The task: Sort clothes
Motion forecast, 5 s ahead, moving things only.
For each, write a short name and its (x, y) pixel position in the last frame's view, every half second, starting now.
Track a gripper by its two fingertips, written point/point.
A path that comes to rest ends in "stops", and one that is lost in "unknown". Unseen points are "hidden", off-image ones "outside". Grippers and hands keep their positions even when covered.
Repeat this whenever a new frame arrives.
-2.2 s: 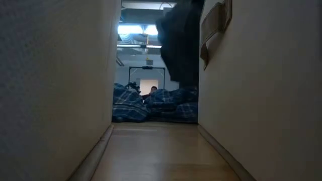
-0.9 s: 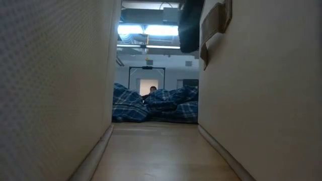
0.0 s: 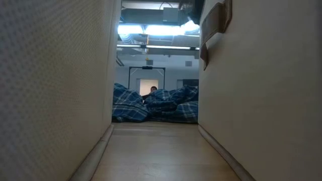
beige fabric bin with handle: (263, 83) (263, 83) (263, 83) (263, 83) (263, 83) (264, 84) (267, 84) (270, 83) (273, 81) (275, 80) (275, 79)

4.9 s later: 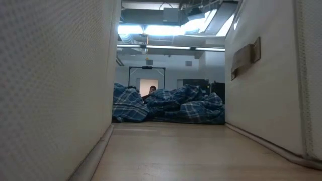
blue plaid shirt: (170, 106) (170, 106) (170, 106) (170, 106) (170, 106) (170, 106) (170, 107) (170, 107) (168, 107) (169, 106) (174, 100)
beige fabric bin with handle: (275, 79) (275, 79) (275, 79) (279, 73) stops
black robot gripper: outside outside (236, 24)/(242, 21) (242, 19)/(248, 15) (192, 21)/(197, 22) (173, 80)/(179, 80) (174, 107)/(182, 107) (172, 106)/(177, 106) (167, 108)/(173, 108) (175, 108)/(180, 108) (180, 82)/(185, 82)

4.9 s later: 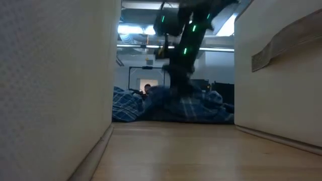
blue plaid shirt: (171, 104) (184, 83) (195, 64) (202, 62) (214, 53) (211, 60) (204, 68) (197, 68) (200, 66) (207, 64) (207, 64)
black robot gripper: (178, 94)/(182, 94) (190, 36)/(195, 36) outside outside outside outside outside outside outside outside outside

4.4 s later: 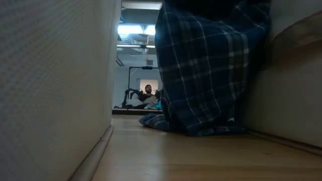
blue plaid shirt: (207, 64) (207, 64) (207, 64) (209, 64) (211, 64) (212, 64) stops

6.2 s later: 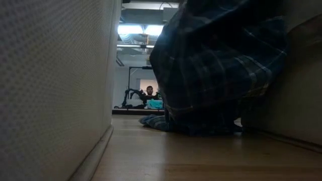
blue plaid shirt: (215, 64) (228, 67) (218, 68) (232, 68) (245, 74) (247, 79) (243, 75) (244, 77) (246, 79) stops

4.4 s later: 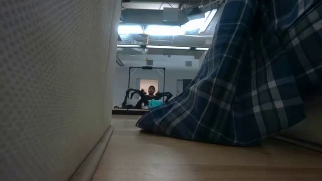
blue plaid shirt: (246, 79) (246, 79) (246, 79) (255, 80) (259, 80) (256, 67) (253, 54) (250, 41) (248, 24) (241, 15) (255, 20)

